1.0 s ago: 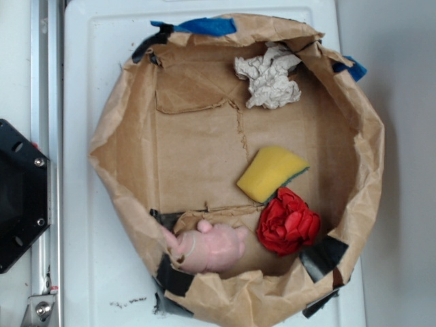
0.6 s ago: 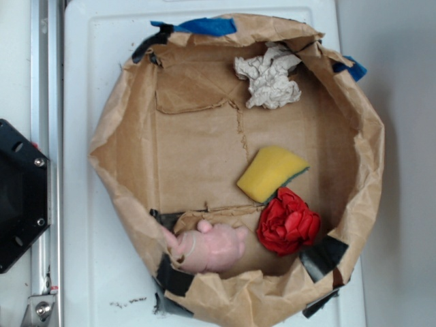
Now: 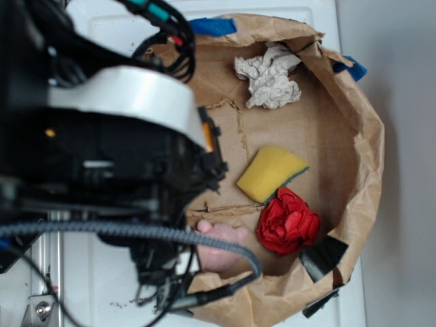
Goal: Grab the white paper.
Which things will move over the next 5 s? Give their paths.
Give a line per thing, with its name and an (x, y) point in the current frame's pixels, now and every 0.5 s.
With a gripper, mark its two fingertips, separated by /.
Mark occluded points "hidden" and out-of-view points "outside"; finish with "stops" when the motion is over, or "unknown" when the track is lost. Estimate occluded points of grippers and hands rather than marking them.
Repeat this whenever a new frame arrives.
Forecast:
brown paper bag: (238, 170) (238, 170) (238, 170) (238, 170) (238, 170) (238, 169) (238, 168) (239, 165) (241, 161) (238, 164) (237, 166)
black robot gripper: (191, 259)/(178, 153) (240, 213)/(221, 123) (265, 171)/(246, 85) (274, 134)/(255, 52) (277, 136)/(258, 54) (286, 141)/(268, 61) (294, 147)/(277, 68) (283, 140)/(266, 65) (281, 128)/(264, 56) (280, 128)/(266, 59) (277, 116)/(268, 74)

